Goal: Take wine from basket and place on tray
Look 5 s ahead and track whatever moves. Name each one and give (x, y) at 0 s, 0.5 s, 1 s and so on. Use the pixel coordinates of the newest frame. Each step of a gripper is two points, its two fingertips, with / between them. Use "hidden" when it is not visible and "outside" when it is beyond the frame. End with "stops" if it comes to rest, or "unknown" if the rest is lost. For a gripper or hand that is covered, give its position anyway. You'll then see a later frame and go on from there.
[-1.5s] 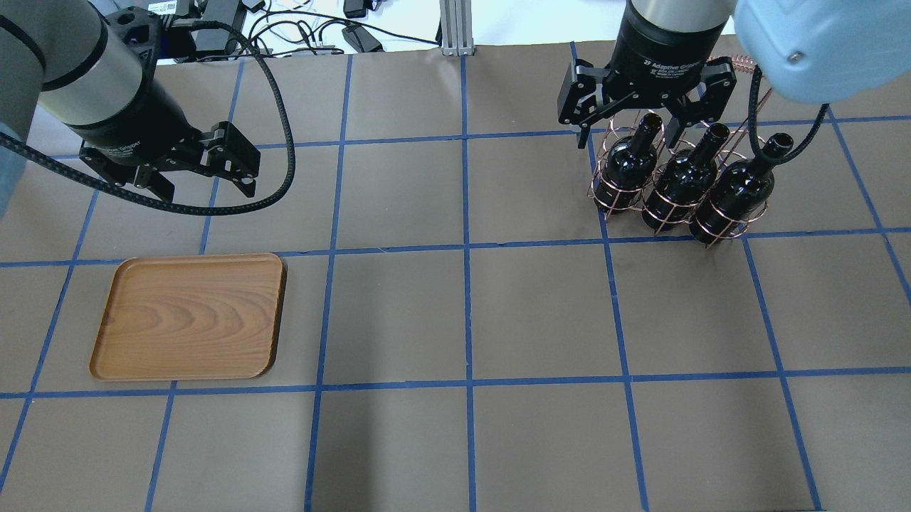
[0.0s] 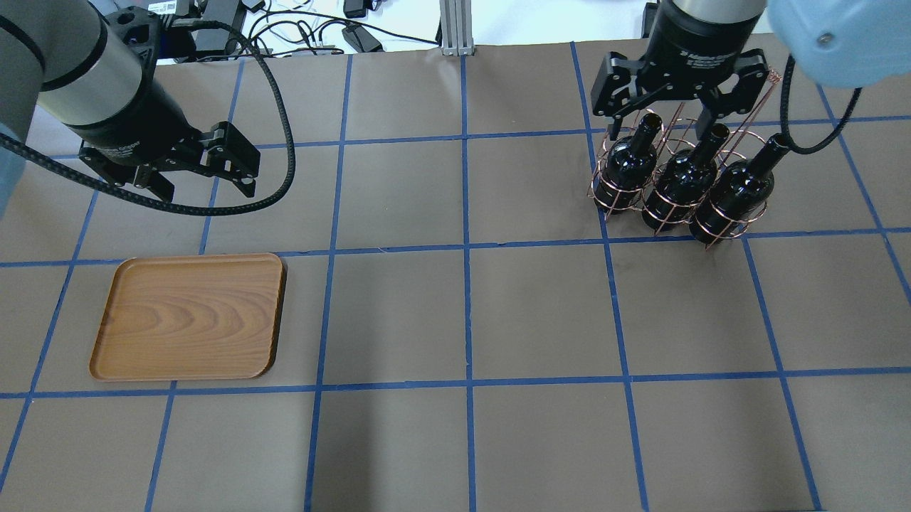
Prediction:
dark wine bottle: (683, 181) (683, 181) (683, 181) (683, 181) (684, 180) (686, 174) (699, 152) (708, 139) (632, 162) (549, 195) (475, 226)
robot's left gripper: (173, 193)/(248, 188) (172, 193)/(247, 188) (172, 192)/(247, 188) (173, 193)/(247, 188) (171, 192)/(246, 187) (171, 192)/(245, 187) (170, 192)/(245, 187) (171, 193)/(246, 188) (167, 194)/(242, 188) (165, 194)/(240, 189) (154, 194)/(231, 189)
robot's right gripper: (610, 135)/(687, 136) (684, 128)/(753, 136) (678, 128)/(738, 136) (676, 135)/(726, 141) (677, 140)/(718, 145) (687, 137)/(709, 139) (703, 105)/(727, 108) (722, 78)/(750, 81) (643, 103)/(672, 108) (517, 150)/(544, 158) (412, 190)/(434, 198)

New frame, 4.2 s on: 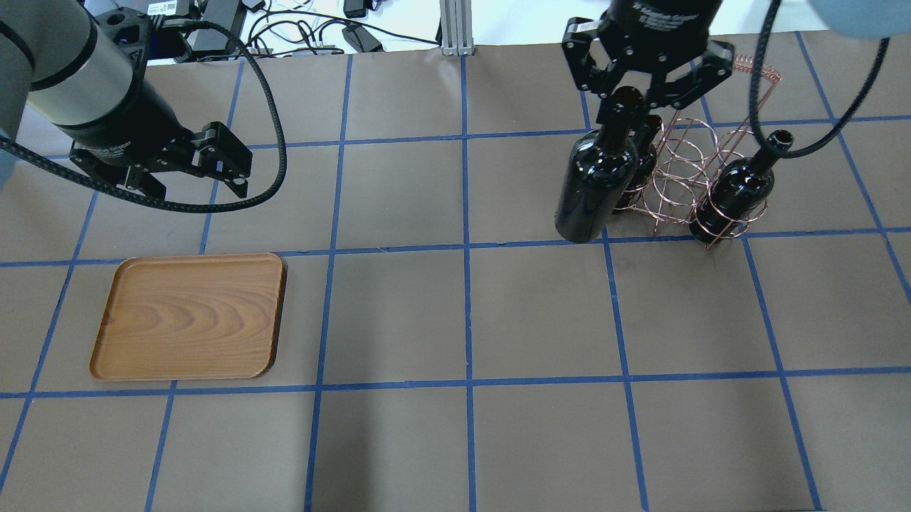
dark wine bottle: (598, 174) (524, 205) (450, 237) (392, 264) (387, 276) (384, 284) stops
robot's left gripper: (165, 194)/(240, 189) (163, 194)/(239, 189) (146, 192)/(223, 187) (112, 190)/(190, 180) (110, 192)/(188, 181) (110, 191)/(188, 180) (110, 191)/(187, 180) (112, 192)/(189, 181) (117, 194)/(193, 183) (157, 191)/(232, 184) (241, 193)/(313, 195)
robot's right gripper: (599, 120)/(628, 126) (475, 164)/(500, 173) (396, 200)/(418, 208) (372, 222)/(393, 229) (370, 235)/(390, 242) (365, 239)/(385, 246) (364, 241)/(385, 248) (350, 234)/(400, 250) (391, 176)/(456, 191) (507, 124)/(579, 132) (562, 107)/(639, 115)

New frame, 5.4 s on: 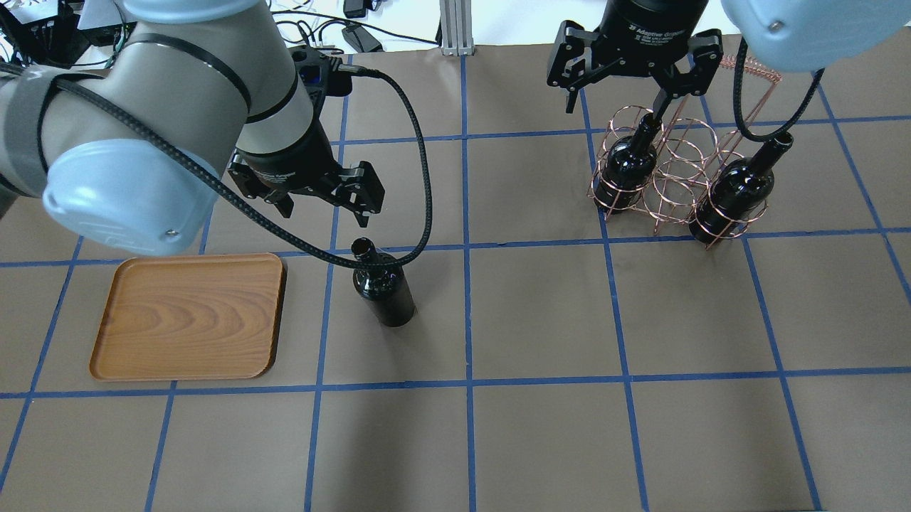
dark wine bottle: (383, 287) (383, 287) (383, 287) (383, 287) (382, 288) (370, 283) (319, 261) (217, 236) (162, 255) (150, 273) (156, 282)
robot's left gripper: (289, 208)/(358, 217) (322, 222)/(386, 232) (336, 242)/(394, 251) (339, 249)/(389, 259) (351, 255)/(376, 260) (350, 257)/(371, 260) (292, 223)/(315, 227) (175, 197)/(199, 201) (104, 218)/(126, 221) (93, 236)/(114, 238) (100, 245)/(120, 247)
robot's right gripper: (566, 109)/(642, 116) (566, 113)/(642, 120) (565, 114)/(641, 121) (565, 114)/(641, 121) (564, 114)/(641, 121) (564, 115)/(640, 122) (590, 117)/(667, 113) (612, 113)/(690, 107) (622, 112)/(699, 104) stops

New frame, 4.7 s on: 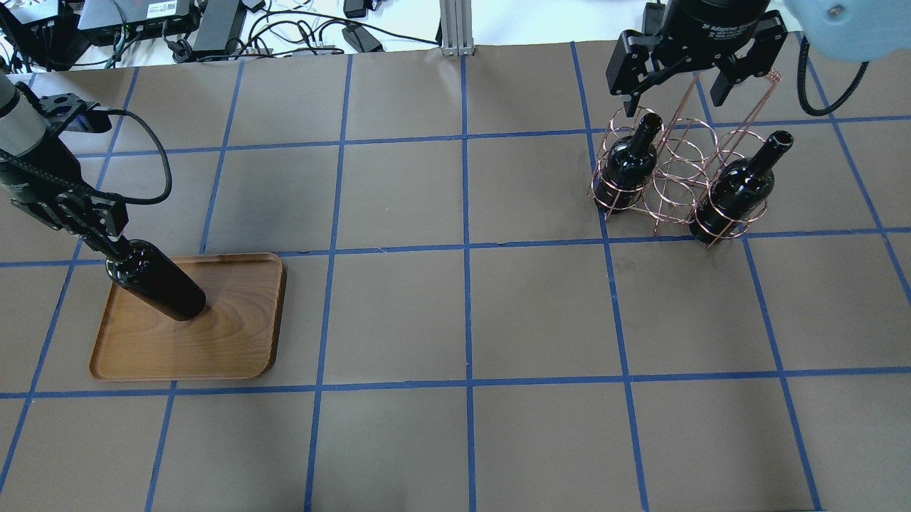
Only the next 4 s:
robot's left gripper: (96, 241)/(117, 243) (101, 246)/(122, 248) (74, 234)/(131, 237) (71, 194)/(143, 190) (163, 181)/(235, 175) (192, 176)/(264, 170) (186, 173)/(259, 168) (179, 176)/(253, 172) (160, 181)/(238, 178)

